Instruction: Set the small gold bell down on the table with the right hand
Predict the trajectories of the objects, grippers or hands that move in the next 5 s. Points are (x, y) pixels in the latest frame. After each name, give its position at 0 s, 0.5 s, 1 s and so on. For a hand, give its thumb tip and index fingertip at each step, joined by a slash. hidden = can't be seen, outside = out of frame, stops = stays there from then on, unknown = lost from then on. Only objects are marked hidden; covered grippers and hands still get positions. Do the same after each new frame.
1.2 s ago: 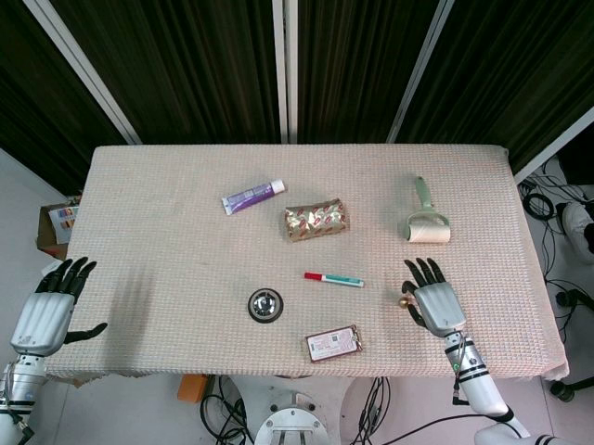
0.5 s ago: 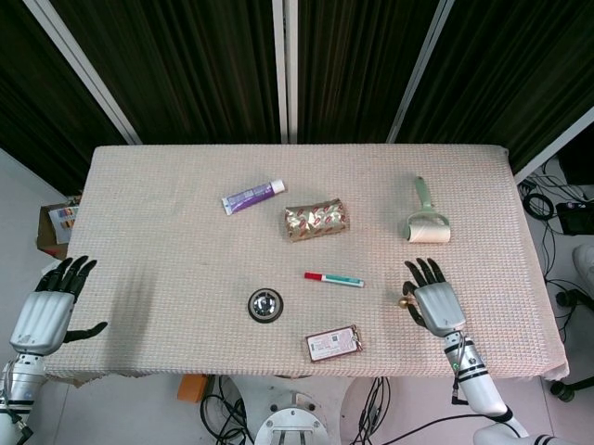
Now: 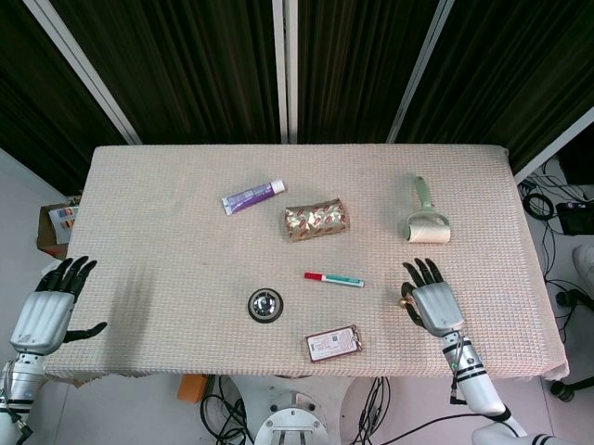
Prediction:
small gold bell: (404, 302) (404, 302) (404, 302) (403, 301) (403, 299) (382, 292) (416, 280) (410, 290) (409, 294) stops
right robot hand: (407, 304)/(405, 297) (407, 303)/(406, 298) (408, 303)/(406, 298) (408, 301)/(407, 297) (407, 299)/(407, 296) (391, 292)/(390, 287) (418, 281)/(416, 277) (416, 290)/(415, 285) (414, 294)/(412, 289) (414, 299)/(408, 277) (429, 307)/(418, 260)

